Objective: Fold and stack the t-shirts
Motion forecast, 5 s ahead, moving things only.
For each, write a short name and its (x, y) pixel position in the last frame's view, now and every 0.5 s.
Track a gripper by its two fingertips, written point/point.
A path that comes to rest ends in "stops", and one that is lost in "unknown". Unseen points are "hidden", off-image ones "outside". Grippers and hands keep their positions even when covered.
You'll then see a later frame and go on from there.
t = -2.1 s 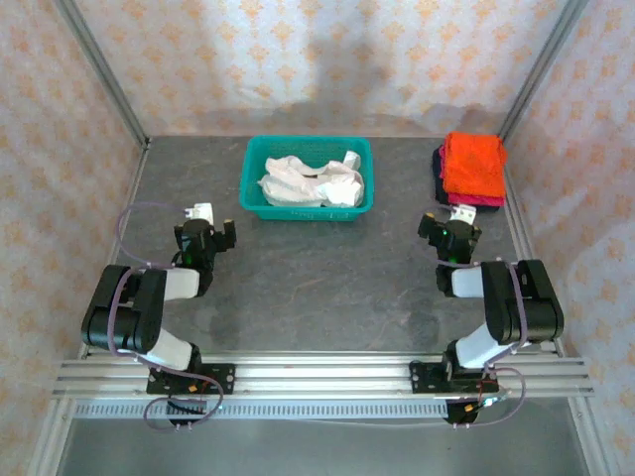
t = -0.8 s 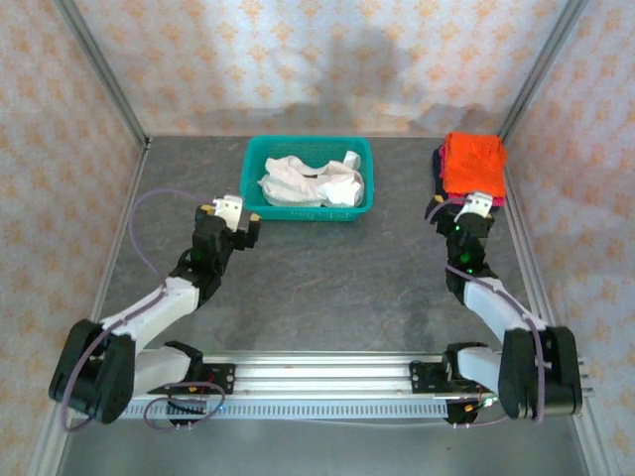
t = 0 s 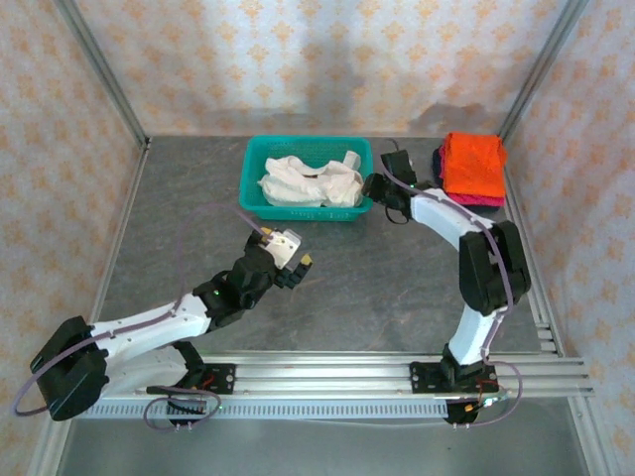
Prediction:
teal plastic basket: (307, 178) (286, 167) (238, 163) (205, 162) stops
white t-shirt with daisy print: (313, 182) (293, 172) (246, 167) (213, 165) (213, 166) (215, 165) (221, 153) (251, 151) (284, 166) (310, 183) (338, 193)
robot's left gripper: (273, 232)/(304, 255) (252, 231)/(288, 248) (207, 240)/(245, 230) (203, 222)/(235, 201) (216, 169)/(247, 153) (238, 163)/(240, 162) (224, 125)/(226, 125) (246, 64)/(247, 63) (299, 100)/(300, 100) (272, 120)/(316, 116) (256, 131)/(301, 127)
robot's right gripper: (371, 187)/(385, 193) (353, 182)/(355, 183) (294, 168)/(295, 169) (262, 169)/(281, 174) (307, 177)/(332, 183) (319, 191)/(344, 196) (319, 192)/(344, 198) (308, 197)/(333, 200) (277, 186)/(310, 173) (309, 178)/(310, 178) (415, 178)/(417, 179)

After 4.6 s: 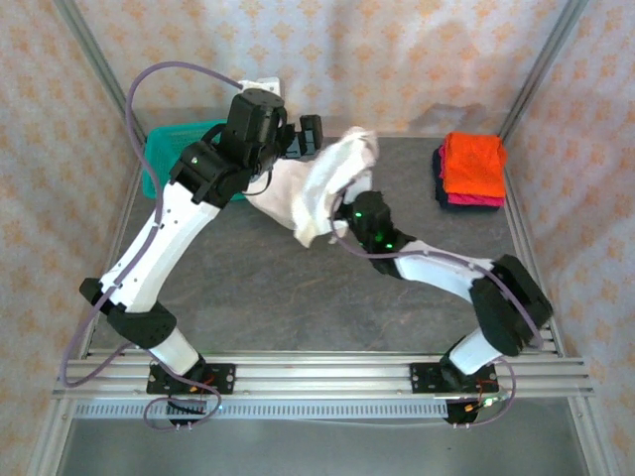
teal plastic basket: (207, 162) (205, 161) (202, 160) (199, 160) (190, 157) (180, 154) (171, 151) stops
white t-shirt with daisy print: (316, 186) (344, 195) (372, 203) (401, 211) (386, 217) (370, 224) (355, 230) (348, 234) (340, 237) (332, 241) (334, 238)
robot's left gripper: (265, 126)/(310, 123) (265, 137)/(307, 133) (289, 174)/(308, 171) (267, 169)/(285, 164) (245, 164)/(262, 158) (235, 162)/(252, 156) (233, 168)/(256, 162) (222, 211)/(252, 202) (263, 273)/(298, 265) (282, 291)/(295, 285) (291, 285)/(291, 285)
robot's right gripper: (334, 182)/(336, 182) (415, 184)/(417, 184) (397, 202)/(399, 203) (395, 203)/(397, 203) (393, 204)/(395, 204) (391, 205)/(393, 206) (335, 210)/(339, 209) (340, 212)/(371, 210) (334, 211)/(358, 215) (318, 208)/(334, 211) (333, 208)/(333, 208)

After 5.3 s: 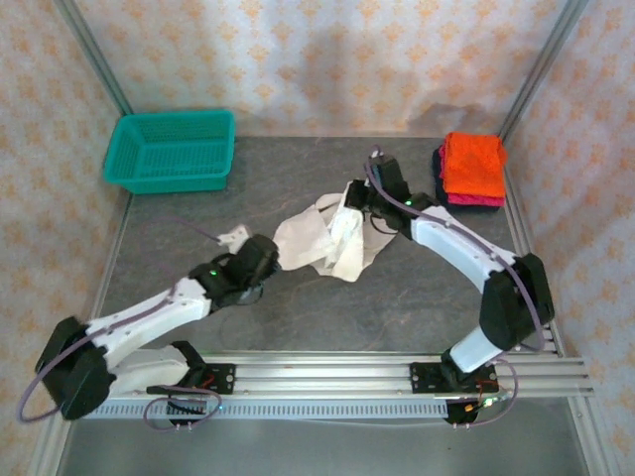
white t-shirt with daisy print: (335, 233) (311, 189) (312, 188) (313, 187) (315, 191) (316, 212) (317, 233) (317, 246) (315, 246) (294, 227) (297, 190)
robot's left gripper: (268, 257)/(268, 257) (186, 169)/(186, 169) (178, 164)/(178, 164) (168, 121)/(169, 121) (169, 148)/(169, 147) (214, 199)/(214, 199) (215, 200)/(216, 200) (214, 200)/(215, 200) (210, 200)/(210, 200) (166, 165)/(166, 164) (146, 112)/(146, 112)
robot's right gripper: (352, 192)/(352, 192) (390, 133)/(390, 133) (404, 141)/(404, 141) (386, 102)/(386, 102) (394, 114)/(394, 114) (365, 178)/(395, 180) (312, 292)/(336, 273) (300, 333)/(315, 316) (307, 320)/(308, 320) (373, 204)/(373, 204) (420, 152)/(420, 152)

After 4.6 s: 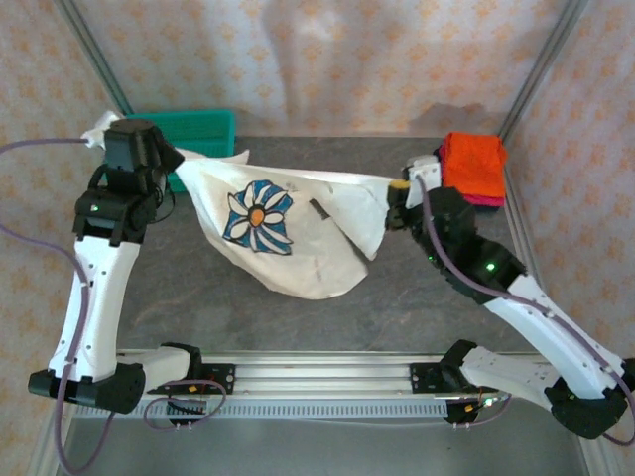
white t-shirt with daisy print: (289, 222) (300, 182) (310, 142) (297, 154) (306, 205) (316, 232) (317, 237) stops
robot's left gripper: (153, 147)/(154, 147) (152, 109)/(153, 108) (189, 46)/(189, 46) (139, 97)/(139, 96) (195, 276)/(195, 275) (172, 282)/(201, 256) (221, 260)/(256, 251) (244, 252)/(253, 250) (230, 266)/(231, 266) (220, 275)/(221, 274) (218, 274)/(218, 273)
robot's right gripper: (393, 184)/(394, 184) (424, 144)/(425, 144) (429, 82)/(429, 82) (460, 106)/(460, 106) (408, 248)/(408, 248) (398, 249)/(424, 252) (377, 247)/(403, 247) (391, 247)/(416, 252) (409, 267)/(422, 277) (401, 265)/(412, 272) (405, 267)/(405, 267)

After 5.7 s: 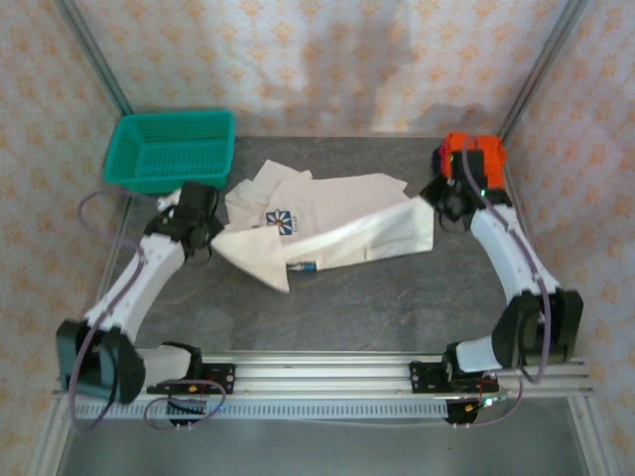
white t-shirt with daisy print: (317, 221) (327, 138) (316, 175) (316, 224) (317, 234) (317, 236) (318, 239) (319, 235) (320, 232) (320, 228) (320, 224)
robot's left gripper: (202, 230)/(203, 230) (215, 67)/(216, 66) (194, 163)/(194, 163) (202, 283)/(202, 282) (196, 300)/(197, 300) (184, 303)/(196, 291) (195, 262)/(217, 244) (221, 235)/(241, 221) (235, 218)/(254, 204) (237, 211)/(258, 199) (205, 242)/(234, 219)
robot's right gripper: (431, 196)/(431, 196) (462, 49)/(462, 49) (451, 152)/(451, 152) (435, 264)/(435, 264) (440, 276)/(440, 276) (446, 281)/(446, 281) (443, 259)/(464, 280) (393, 240)/(412, 249) (399, 222)/(417, 233) (399, 206)/(419, 217) (350, 227)/(375, 226)

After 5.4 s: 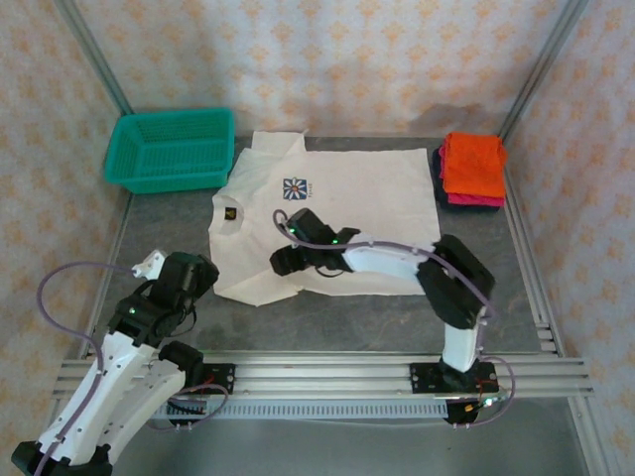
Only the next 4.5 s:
robot's left gripper: (174, 294)/(203, 267) (181, 298)/(211, 272) (190, 301)/(219, 275) (218, 315)/(229, 283) (238, 310)/(239, 286) (241, 307)/(241, 293) (242, 304)/(243, 298) (240, 301)/(240, 301) (248, 296)/(248, 296) (238, 295)/(238, 294)
robot's right gripper: (277, 262)/(296, 254) (275, 265)/(278, 264) (274, 270)/(274, 270) (255, 299)/(255, 299) (247, 305)/(247, 305) (246, 306)/(247, 306) (247, 305)/(247, 305) (264, 296)/(281, 285) (412, 258)/(431, 272) (431, 284)/(448, 300)

